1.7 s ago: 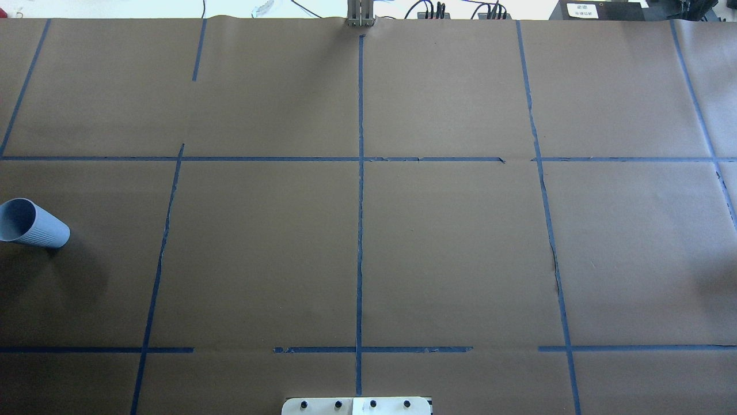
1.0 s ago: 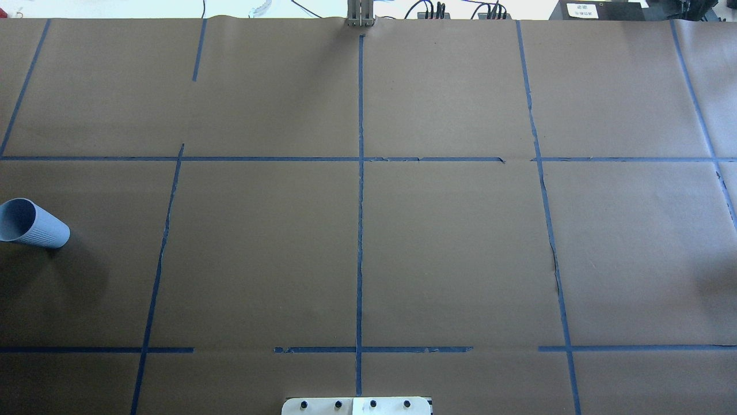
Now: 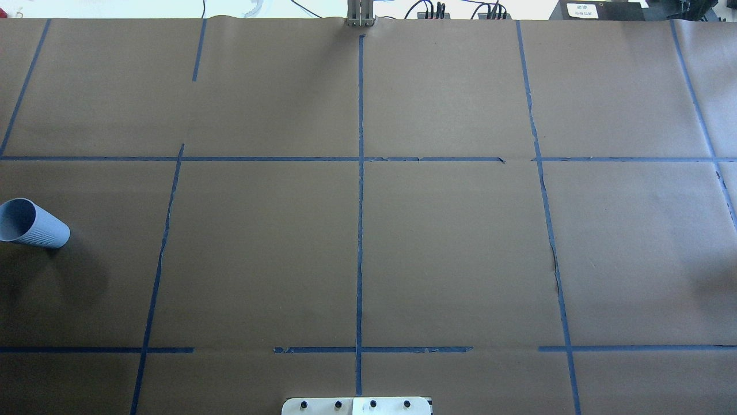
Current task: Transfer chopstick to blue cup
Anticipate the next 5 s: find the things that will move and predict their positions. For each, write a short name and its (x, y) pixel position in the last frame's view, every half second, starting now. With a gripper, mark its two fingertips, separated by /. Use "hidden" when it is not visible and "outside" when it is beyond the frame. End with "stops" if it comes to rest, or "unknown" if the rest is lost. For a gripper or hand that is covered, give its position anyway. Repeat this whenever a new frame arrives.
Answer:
blue ribbed cup: (33, 224) (33, 224) (33, 224) (33, 224) (35, 222) (86, 202) (222, 187) (306, 202) (354, 211) (362, 217) (362, 214)
robot's left gripper: outside outside outside/(4, 205) outside/(20, 224) (7, 226)/(15, 227) (60, 192)/(62, 193) (207, 188)/(209, 188) (310, 208)/(312, 209) (338, 214)/(340, 214) (342, 219)/(344, 219) (341, 218)/(350, 219)

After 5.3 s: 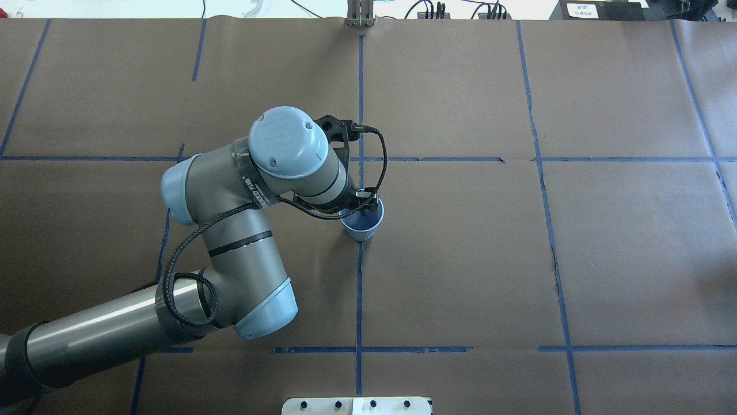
robot's left gripper: (338, 210)/(360, 210) (297, 170)/(343, 167) (273, 154)/(321, 149) (268, 155)/(315, 150) (265, 156)/(312, 151) (262, 158)/(309, 153) (261, 158)/(308, 153) (262, 158)/(309, 153) (262, 158)/(309, 153) (262, 158)/(309, 152) (255, 159)/(302, 154)

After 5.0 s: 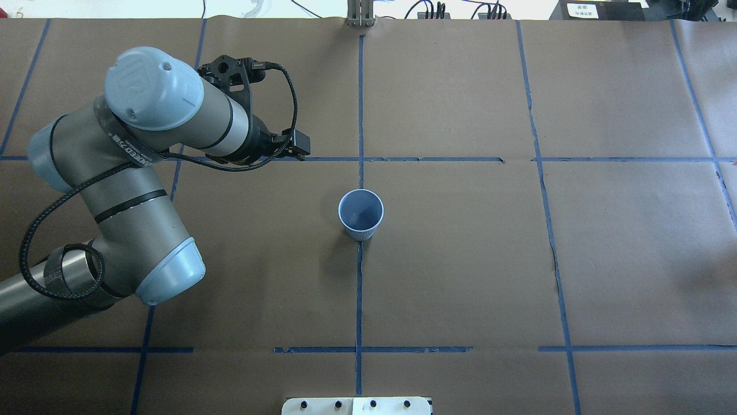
pink chopstick: hidden (499, 136) (398, 164) (370, 176) (368, 183) stops
robot's left gripper: (255, 159)/(302, 154) (230, 137)/(276, 130) (221, 130)/(267, 123) (216, 134)/(262, 126) (216, 134)/(262, 127) (214, 131)/(260, 124) (151, 126)/(197, 130) (22, 119)/(65, 134) outside outside outside
robot's right gripper: outside (551, 80)/(554, 80) (401, 128)/(405, 128) (382, 140)/(387, 140) (380, 154)/(385, 155) (365, 166)/(391, 166) (435, 125)/(480, 126) (583, 116)/(624, 108) (727, 116)/outside outside outside

